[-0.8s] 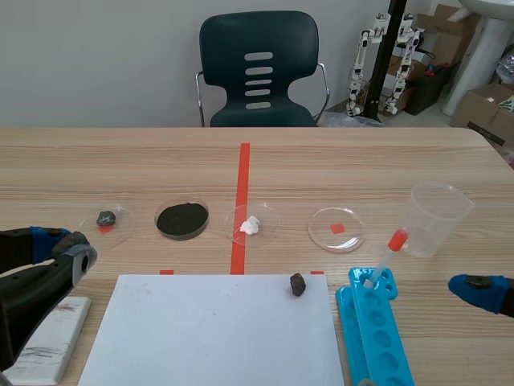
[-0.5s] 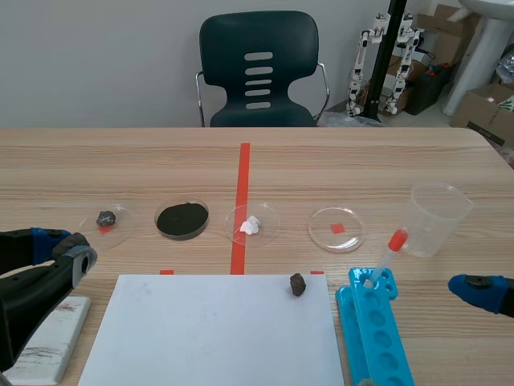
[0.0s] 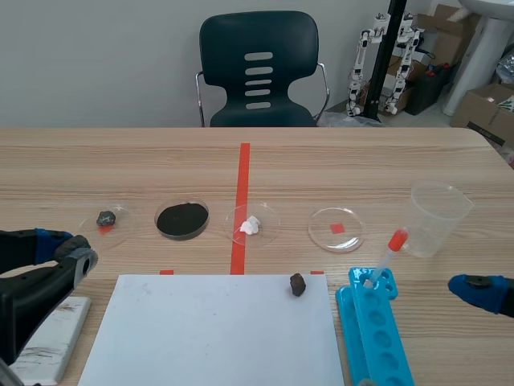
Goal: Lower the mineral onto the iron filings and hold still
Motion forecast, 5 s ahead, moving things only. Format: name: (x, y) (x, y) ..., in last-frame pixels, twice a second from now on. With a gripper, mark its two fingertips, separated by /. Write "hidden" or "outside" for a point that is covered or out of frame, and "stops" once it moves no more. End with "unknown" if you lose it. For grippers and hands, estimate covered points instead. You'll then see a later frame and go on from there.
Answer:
dark gray mineral rock: (72, 249) (88, 166) hidden hidden hidden hidden hidden hidden (164, 170) (166, 239) (146, 256)
robot's left gripper: (69, 245)/(80, 253) (86, 168)/(97, 170) (131, 186)/(140, 186) (171, 205)/(179, 204) (175, 215)/(183, 215) (179, 218)/(187, 218) (179, 218)/(187, 218) (168, 200)/(176, 201) (167, 156)/(175, 160) (176, 243)/(184, 255) (139, 248)/(148, 262)

